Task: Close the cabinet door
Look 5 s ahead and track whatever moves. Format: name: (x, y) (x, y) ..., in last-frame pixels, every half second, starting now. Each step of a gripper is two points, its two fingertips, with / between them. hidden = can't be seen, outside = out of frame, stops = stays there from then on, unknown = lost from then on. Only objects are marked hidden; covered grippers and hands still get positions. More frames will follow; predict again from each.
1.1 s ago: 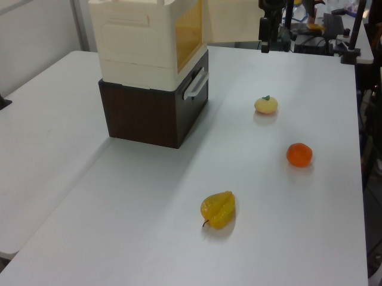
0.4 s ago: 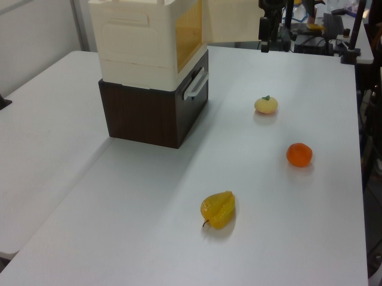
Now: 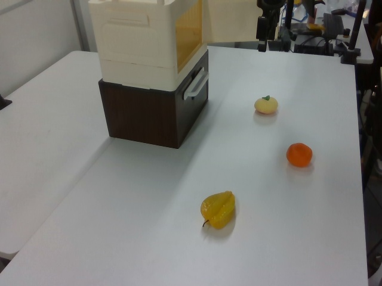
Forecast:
cream cabinet door: (242, 18) (242, 18) (242, 18) (242, 18) (242, 18) (242, 18) (243, 19) (233, 27) (206, 34) (192, 35) (192, 35)
gripper: (271, 41)/(263, 52) (268, 49)/(265, 52) (266, 47)/(266, 48) (259, 4)/(259, 4) outside outside outside (236, 6)/(236, 6) (209, 9)/(209, 9) (207, 12)/(207, 12) (210, 24)/(210, 24)

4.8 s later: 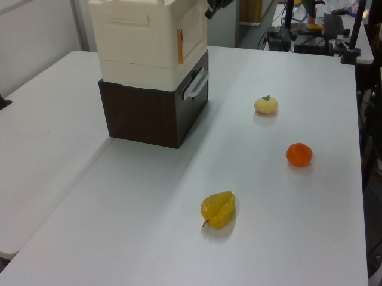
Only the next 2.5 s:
gripper: (207, 17)/(207, 17) (229, 39)/(228, 39) (261, 48)/(261, 48) (270, 47)/(269, 51) (274, 39)/(269, 51) (274, 39)/(269, 51)

